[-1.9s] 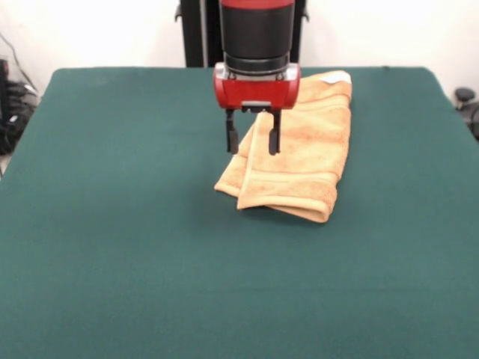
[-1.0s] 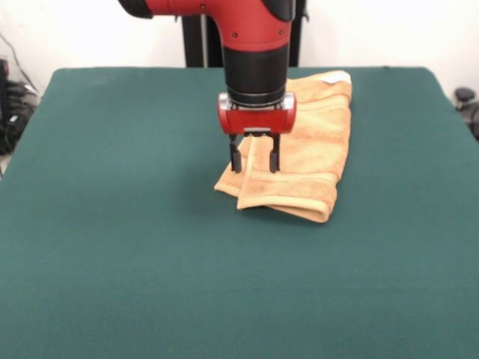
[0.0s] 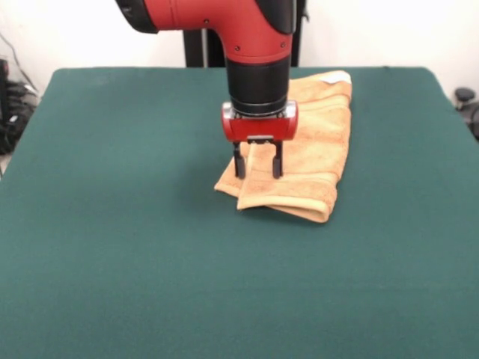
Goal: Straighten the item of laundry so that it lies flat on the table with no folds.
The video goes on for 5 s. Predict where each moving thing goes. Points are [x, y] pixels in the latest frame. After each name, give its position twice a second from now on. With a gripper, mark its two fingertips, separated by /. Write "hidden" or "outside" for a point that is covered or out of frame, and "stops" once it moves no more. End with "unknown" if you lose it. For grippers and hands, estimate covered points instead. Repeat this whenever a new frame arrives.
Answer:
gripper: [275, 178]/[248, 178] [275, 181]/[248, 180] [274, 182]/[247, 182] [274, 183]/[247, 183] [274, 184]/[247, 184] [260, 185]/[259, 185] [260, 185]/[259, 185] [260, 185]/[259, 185] [269, 186]/[250, 186] [274, 187]/[247, 187] [274, 187]/[247, 187]

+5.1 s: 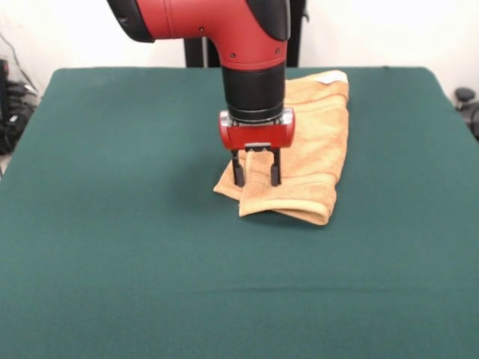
gripper: [274, 187]/[247, 187] [274, 186]/[247, 187] [276, 186]/[249, 186] [273, 185]/[245, 185] [256, 184]/[256, 184] [256, 184]/[256, 184] [255, 185]/[254, 185] [268, 185]/[238, 185] [266, 187]/[236, 187] [264, 194]/[234, 194] [259, 200]/[227, 199]

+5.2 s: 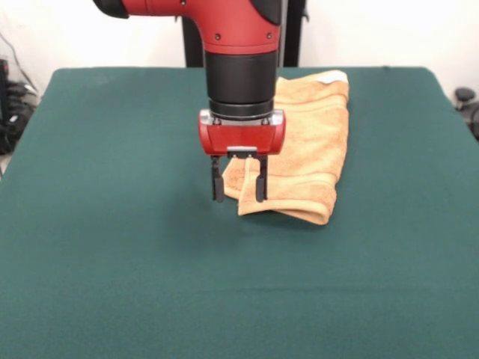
gripper: [258, 202]/[227, 201] [258, 202]/[227, 201] [258, 202]/[227, 201] [264, 203]/[233, 202] [266, 201]/[236, 201] [264, 201]/[234, 200] [265, 202]/[235, 201] [270, 207]/[242, 207] [261, 210]/[261, 210] stops

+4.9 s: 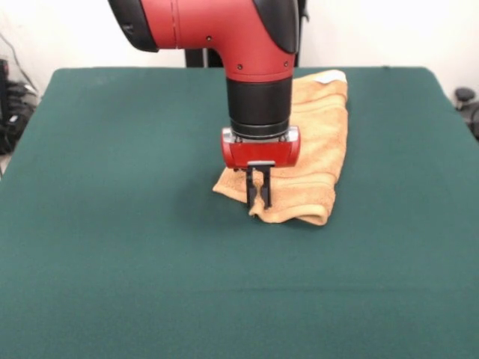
gripper: [261, 209]/[261, 209] [262, 203]/[262, 203] [262, 192]/[262, 192] [265, 189]/[265, 189] [286, 182]/[286, 182] [312, 166]/[312, 166] [310, 163]/[310, 163] [309, 162]/[309, 162] [325, 155]/[325, 155] [363, 145]/[363, 145] [362, 143]/[362, 143]

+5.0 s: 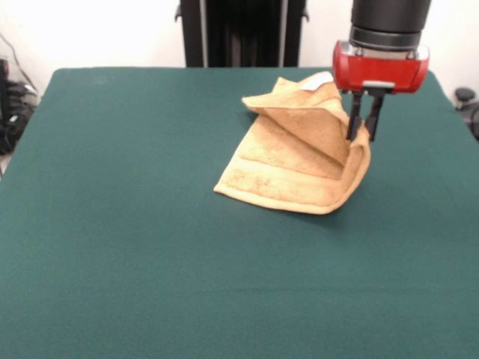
orange towel: [298, 147] [297, 149] [297, 150] [297, 150] [297, 150] [298, 150] [313, 151] [329, 154] [327, 157] stops
gripper: [364, 143]/[364, 143] [346, 150]/[346, 150] [350, 163]/[350, 163] [352, 163]/[352, 163] [352, 163]/[352, 163] [354, 163]/[354, 163] [397, 160]/[397, 160] [426, 163]/[426, 163] [408, 175]/[408, 175] [422, 178]/[399, 175] [426, 179]/[394, 175]

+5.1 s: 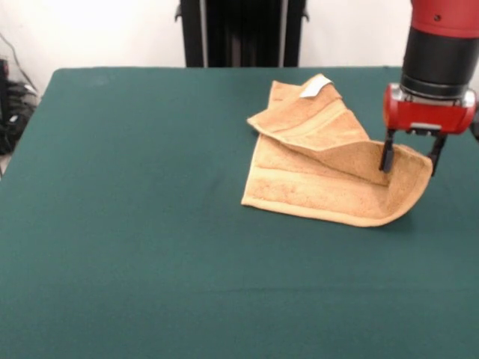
gripper: [426, 179]/[393, 175] [426, 179]/[394, 175] [422, 176]/[390, 171] [433, 118]/[397, 113] [399, 14]/[359, 11] outside outside outside [302, 6]/[270, 1] [298, 24]/[268, 19] [294, 36]/[265, 32]

